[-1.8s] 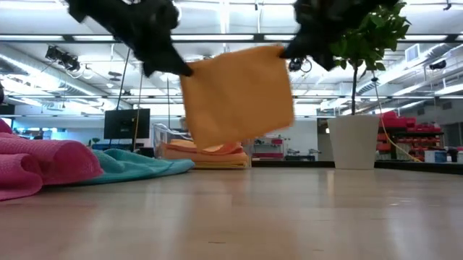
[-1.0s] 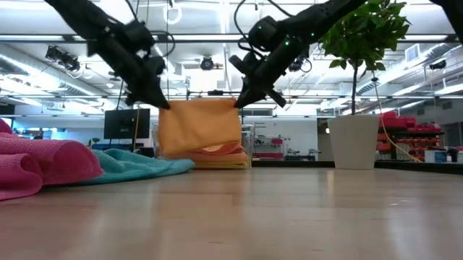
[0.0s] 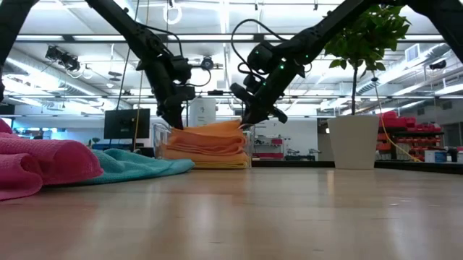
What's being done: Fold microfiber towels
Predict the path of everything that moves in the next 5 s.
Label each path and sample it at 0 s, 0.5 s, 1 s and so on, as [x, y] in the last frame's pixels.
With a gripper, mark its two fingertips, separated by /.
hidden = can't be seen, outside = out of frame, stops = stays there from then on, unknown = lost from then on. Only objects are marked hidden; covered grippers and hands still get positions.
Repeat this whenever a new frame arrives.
orange microfiber towel: [207, 134] [206, 137] [206, 138] [209, 139] [218, 142] stops
pink microfiber towel: [36, 162] [36, 162] [36, 162] [36, 162] [36, 162] [36, 162] [36, 162] [36, 162] [40, 155] [107, 108] [189, 105]
teal microfiber towel: [119, 168] [119, 168] [119, 168] [119, 168] [119, 168] [119, 168] [119, 168] [119, 168] [119, 168] [114, 168] [107, 168]
clear bin of folded towels: [204, 147] [204, 147] [204, 147] [207, 147] [216, 148] stops
robot's left gripper: [181, 134]/[181, 134] [179, 133]/[180, 133] [189, 102]/[191, 100] [188, 116]/[188, 116] [177, 99]/[177, 99] [112, 63]/[112, 62] [58, 99]/[60, 86] outside/[18, 138] outside outside [180, 8]/[181, 7]
robot's right gripper: [241, 128]/[242, 129] [237, 110]/[246, 115] [232, 119]/[233, 120] [228, 138]/[228, 138] [234, 109]/[234, 109] [255, 65]/[255, 65] [336, 48]/[335, 48] [404, 27]/[403, 28] [408, 19]/[407, 19] [346, 36]/[346, 36] [299, 27]/[300, 44]

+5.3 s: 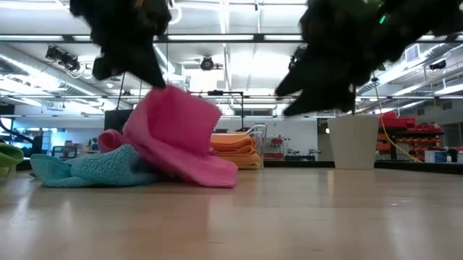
pink microfiber towel: [174, 141] [174, 142] [174, 142] [176, 138] [194, 144] [214, 152] [227, 154] [233, 155] [244, 140] [258, 113] [262, 80]
robot's left gripper: [165, 87]/[165, 86] [165, 94]/[165, 93] [167, 93]/[168, 92] [168, 94]/[171, 91] [161, 51]/[169, 26] [202, 119]/[215, 100] [271, 159]/[287, 151] [248, 146]/[265, 139] [249, 167]/[265, 161] [245, 166]/[247, 166] [215, 5]/[215, 5]
robot's right gripper: [279, 94]/[286, 114] [218, 91]/[230, 101] [216, 113]/[222, 121] [210, 98]/[210, 98] [262, 88]/[262, 88] [269, 105]/[269, 105] [281, 108]/[281, 108] [283, 110]/[283, 110] [281, 109]/[281, 109] [285, 106]/[285, 106] [301, 36]/[301, 36]

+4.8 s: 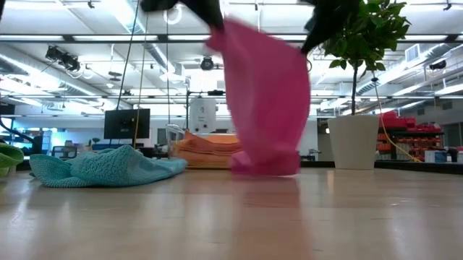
pink microfiber towel: [266, 97] [276, 87] [315, 126] [297, 204] [297, 205] [297, 206] [307, 193] [318, 180] [325, 174] [327, 178] [330, 181]
robot's left gripper: [219, 41]/[220, 40] outside [180, 87]/[179, 83] [155, 39]/outside [195, 146]/[198, 86] [192, 186]/[201, 157] [187, 37]/[187, 33] [215, 129]/[215, 129] [214, 140]/[215, 140] [205, 147]/[210, 147] [238, 147]/[247, 144]
robot's right gripper: [301, 57]/[301, 57] [330, 35]/[330, 35] outside outside outside outside outside [445, 126]/[445, 126] [423, 158]/[423, 158] [405, 159]/[403, 158] [432, 138]/[431, 144]

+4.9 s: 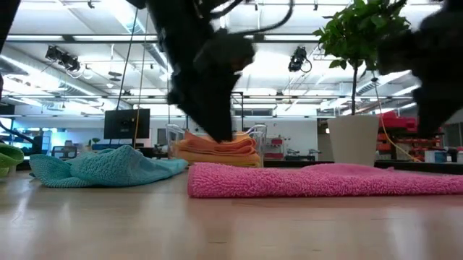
pink microfiber towel: [329, 181] [340, 184] [376, 196] [376, 196] [376, 196] [376, 196] [376, 196] [374, 197] stops
robot's left gripper: [216, 144]/[227, 143] [274, 194]/[275, 194] [329, 103]/[330, 102] [316, 145]/[324, 137] [318, 165]/[337, 145] [327, 178]/[345, 162] [338, 167]/[339, 166] [322, 172]/[325, 170] [308, 178]/[309, 178] [295, 156]/[310, 145] [316, 129]/[327, 117]
robot's right gripper: [421, 131]/[421, 139] [411, 182]/[411, 182] [401, 145]/[401, 145] [448, 156]/[448, 156] [442, 155]/[442, 155] [438, 154]/[438, 154] [439, 154]/[439, 154] [427, 156]/[427, 156] [420, 183]/[420, 183] [420, 178]/[420, 178] [446, 114]/[446, 114]

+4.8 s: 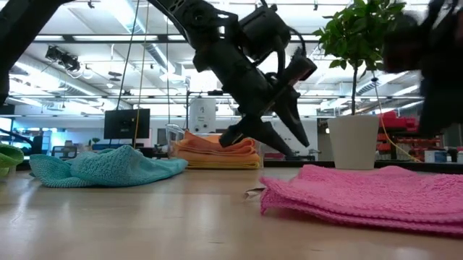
pink microfiber towel: [373, 197] [373, 199] [378, 202] [380, 203] [380, 203] [380, 203] [383, 203] [393, 151] [401, 138] [390, 170] [386, 180]
robot's left gripper: [294, 155]/[308, 144] [349, 148]/[351, 146] [322, 168]/[323, 168] [311, 102]/[297, 104] [301, 158]/[252, 181] [316, 194]/[270, 223] [307, 213]/[289, 224] [337, 118]/[336, 118] [343, 82]/[344, 82] [323, 146]/[325, 145] [311, 148]/[326, 133]
robot's right gripper: [426, 137]/[426, 137] outside outside outside outside outside outside outside outside [461, 164]/[460, 165] [440, 98]/[441, 112]

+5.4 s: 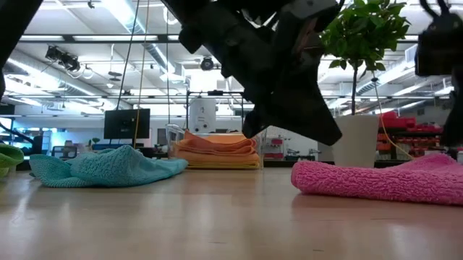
pink microfiber towel: [386, 181] [389, 183] [389, 183] [389, 183] [389, 183] [389, 182] [392, 182] [392, 172] [325, 114] [259, 95] [223, 122]
robot's left gripper: [334, 142]/[339, 137] [326, 167]/[328, 166] [313, 119]/[316, 117] [273, 141]/[304, 121] [280, 179]/[320, 142] [286, 195]/[323, 163] [316, 212]/[347, 191] [325, 200]/[326, 199] [288, 110]/[289, 110] [216, 81]/[216, 81] [195, 118]/[195, 118]
robot's right gripper: [447, 142]/[446, 143] [445, 179]/[445, 179] [427, 138]/[428, 138] [461, 142]/outside [434, 161]/[453, 186] [416, 166]/[432, 189] [425, 177]/[432, 187] [410, 172]/[411, 172] [321, 78]/[321, 79] [260, 77]/[260, 78] [228, 116]/[229, 116]

